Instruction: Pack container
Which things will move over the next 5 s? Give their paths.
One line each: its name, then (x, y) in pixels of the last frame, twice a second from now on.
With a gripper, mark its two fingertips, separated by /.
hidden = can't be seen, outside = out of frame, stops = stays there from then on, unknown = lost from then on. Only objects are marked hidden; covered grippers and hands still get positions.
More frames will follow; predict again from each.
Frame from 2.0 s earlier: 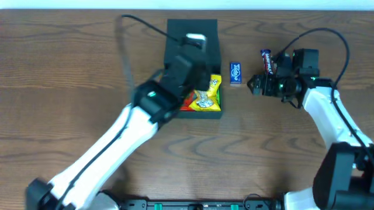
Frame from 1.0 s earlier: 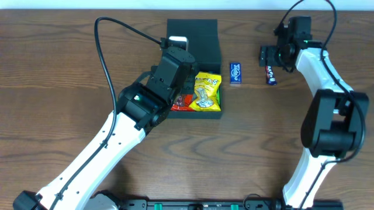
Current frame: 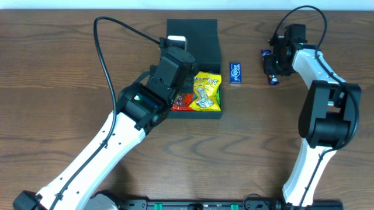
Dairy Milk chocolate bar: (269, 67) (266, 69) (216, 51) (194, 60) (190, 71) stops
left gripper: (157, 80)/(190, 89) (130, 76)/(172, 83) (116, 79)/(163, 88) (103, 84)/(153, 95) stops
right gripper: (266, 68)/(273, 66) (263, 69)/(271, 68) (214, 55)/(218, 47) (193, 65)/(196, 55) (192, 79)/(196, 60) (217, 68)/(219, 51) (234, 63)/(236, 49) (230, 74)/(239, 64) (229, 75)/(242, 71) (230, 75)/(241, 74) (231, 69)/(242, 68)

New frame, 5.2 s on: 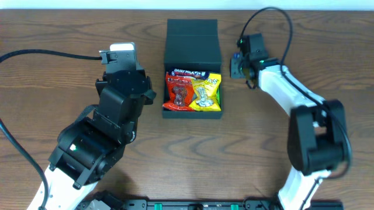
blue Eclipse gum pack: (237, 64) (225, 62) (220, 73) (216, 85) (213, 90) stops
left gripper: (100, 85)/(151, 96) (100, 85)/(151, 96) (100, 85)/(151, 96) (100, 85)/(151, 96) (113, 78)/(152, 87) (137, 65)/(153, 71) (146, 56)/(147, 59) (148, 51)/(148, 52) (164, 47)/(164, 49) (166, 47)/(166, 48) (165, 35)/(165, 36)
right gripper: (231, 67)/(242, 65) (219, 66)/(231, 64) (210, 74)/(226, 73) (201, 82)/(222, 81) (206, 81)/(224, 80) (225, 72)/(233, 70) (233, 67)/(234, 64) (223, 59)/(223, 56) (220, 54)/(220, 52) (221, 50)/(221, 48) (226, 37)/(226, 34)

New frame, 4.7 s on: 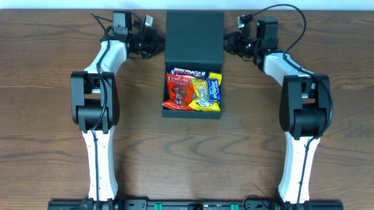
dark green box with hinged lid: (193, 64) (194, 60) (193, 83) (192, 89) stops
left gripper: (166, 43)/(166, 44) (164, 28)/(164, 29) (164, 29)/(164, 31) (157, 43)/(157, 45) (146, 68)/(146, 70) (132, 91)/(132, 94) (134, 132)/(134, 135) (133, 149)/(149, 158) (120, 148)/(148, 156) (102, 138)/(134, 139) (93, 130)/(127, 128)
right gripper: (223, 44)/(223, 41) (228, 31)/(228, 28) (217, 32)/(217, 30) (218, 46)/(218, 44) (230, 68)/(230, 67) (243, 77)/(243, 75) (251, 124)/(251, 122) (245, 154)/(262, 151) (239, 155)/(268, 152) stops

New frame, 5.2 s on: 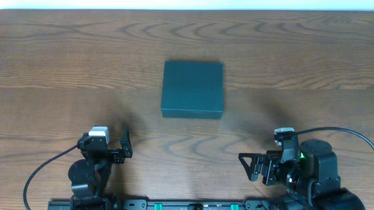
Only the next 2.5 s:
right gripper: (239, 155)/(268, 152) (239, 155)/(268, 152) (240, 155)/(269, 151) (248, 143)/(281, 141) (242, 147)/(273, 143) (241, 148)/(271, 143)

